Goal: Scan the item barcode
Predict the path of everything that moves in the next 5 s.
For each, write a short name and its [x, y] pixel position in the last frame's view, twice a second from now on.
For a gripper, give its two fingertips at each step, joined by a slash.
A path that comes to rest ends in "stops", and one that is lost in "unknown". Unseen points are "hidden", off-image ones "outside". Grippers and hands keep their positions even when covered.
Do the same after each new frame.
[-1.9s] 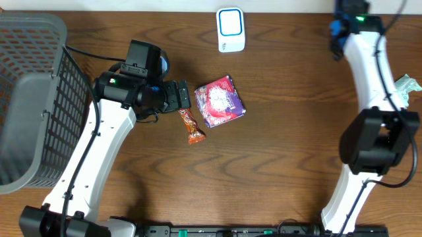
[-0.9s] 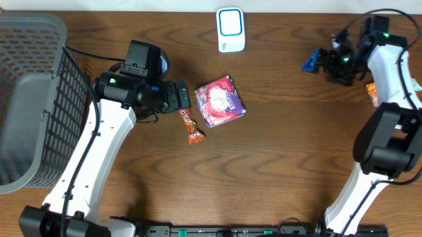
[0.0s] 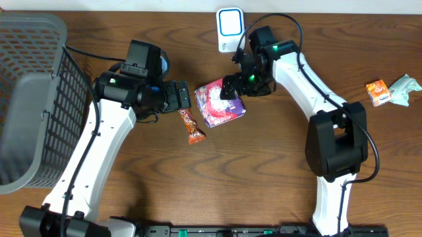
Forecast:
red and purple square pack: [220, 101] [220, 101] [217, 105] [226, 105] [256, 98] [290, 87] [288, 101] [284, 108] [278, 105] stops
robot's right gripper: [223, 97]/[248, 95] [221, 98]/[247, 98] [221, 105]/[234, 104] [224, 114]/[225, 114] [271, 94]/[272, 94] [311, 74]/[312, 74] [310, 99]/[313, 98] [256, 110]/[267, 106] [247, 111]/[264, 107] [262, 78]/[287, 83] [288, 88]/[308, 96]

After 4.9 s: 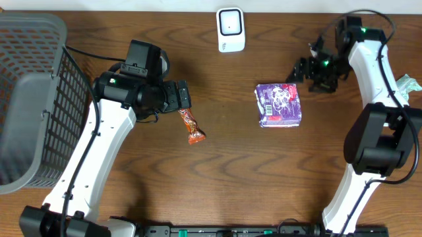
red and purple square pack: [278, 105] [276, 107] [287, 98] [296, 98] [282, 103] [262, 103] [262, 103] [261, 101] [264, 51] [251, 16] [261, 25]
robot's right gripper: [288, 83]/[308, 90] [284, 104]/[291, 107] [291, 93]/[291, 93] [320, 86]/[320, 86] [264, 94]/[285, 90] [269, 72]/[303, 73] [266, 93]/[284, 96] [269, 105]/[269, 105] [288, 32]/[288, 32] [250, 1]/[250, 1] [257, 18]/[257, 18]

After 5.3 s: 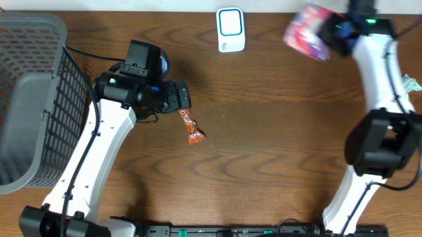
red and purple square pack: [310, 32] [332, 47] [355, 63] [373, 76] stops
robot's left gripper: [157, 107]/[189, 99] [157, 107]/[189, 99] [157, 107]/[189, 99] [157, 107]/[189, 99] [157, 107]/[189, 99] [157, 107]/[189, 99] [157, 107]/[189, 98] [161, 95]/[191, 85] [158, 101]/[190, 94] [150, 113]/[183, 105] [173, 120]/[197, 113]
robot's right gripper: [330, 40]/[330, 40] [379, 62]/[392, 73] [373, 61]/[400, 84] [361, 72]/[396, 95] [345, 91]/[381, 110] [338, 105]/[373, 122] stops

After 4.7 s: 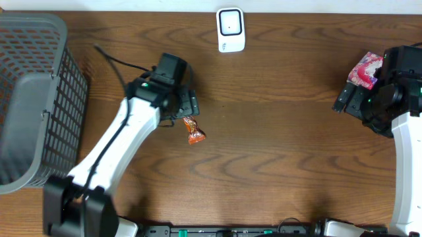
orange-red candy bar: [189, 120] [192, 119] [199, 119] [220, 120] [240, 121] [256, 122] stops
robot's left gripper: [164, 113]/[192, 106] [181, 121]/[199, 116] [195, 127]/[201, 125] [220, 123]/[221, 123] [253, 129]/[260, 130] [233, 123]/[256, 124] [179, 96]/[209, 92] [156, 97]/[190, 94] [149, 104]/[183, 102] stops
robot's right gripper: [338, 105]/[373, 123] [338, 105]/[373, 123] [338, 105]/[373, 123] [338, 105]/[373, 123] [338, 105]/[373, 123] [338, 105]/[373, 123] [338, 105]/[373, 123] [338, 105]/[373, 123] [338, 105]/[373, 123] [339, 93]/[373, 111] [316, 82]/[347, 99]

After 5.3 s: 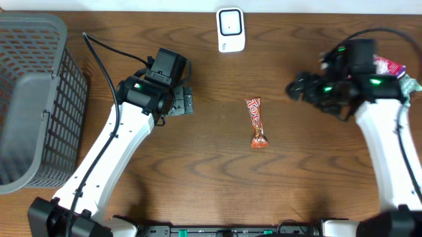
orange-red candy bar: [256, 122] [256, 122] [255, 122] [250, 108] [241, 48] [246, 27] [290, 31] [371, 63] [397, 88] [399, 93] [399, 93]
robot's right gripper: [286, 91]/[313, 101] [251, 120]/[275, 121] [251, 129]/[260, 129] [255, 124]/[255, 124] [240, 45]/[240, 45] [233, 35]/[233, 35] [281, 35]/[281, 35] [386, 67]/[386, 67] [403, 80]/[409, 85] [388, 78]/[418, 101] [371, 85]/[412, 109]

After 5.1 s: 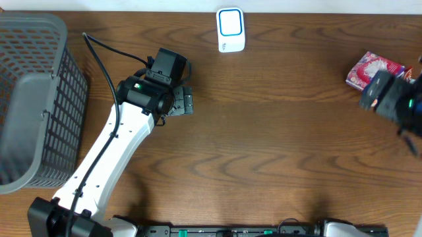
robot's right gripper: [363, 95]/[407, 117] [329, 153]/[368, 171] [326, 155]/[365, 172] [326, 155]/[365, 173] [326, 155]/[365, 173] [326, 155]/[365, 173] [329, 153]/[369, 171] [320, 137]/[358, 149] [315, 151]/[352, 155] [308, 136]/[342, 136] [301, 134]/[337, 129]

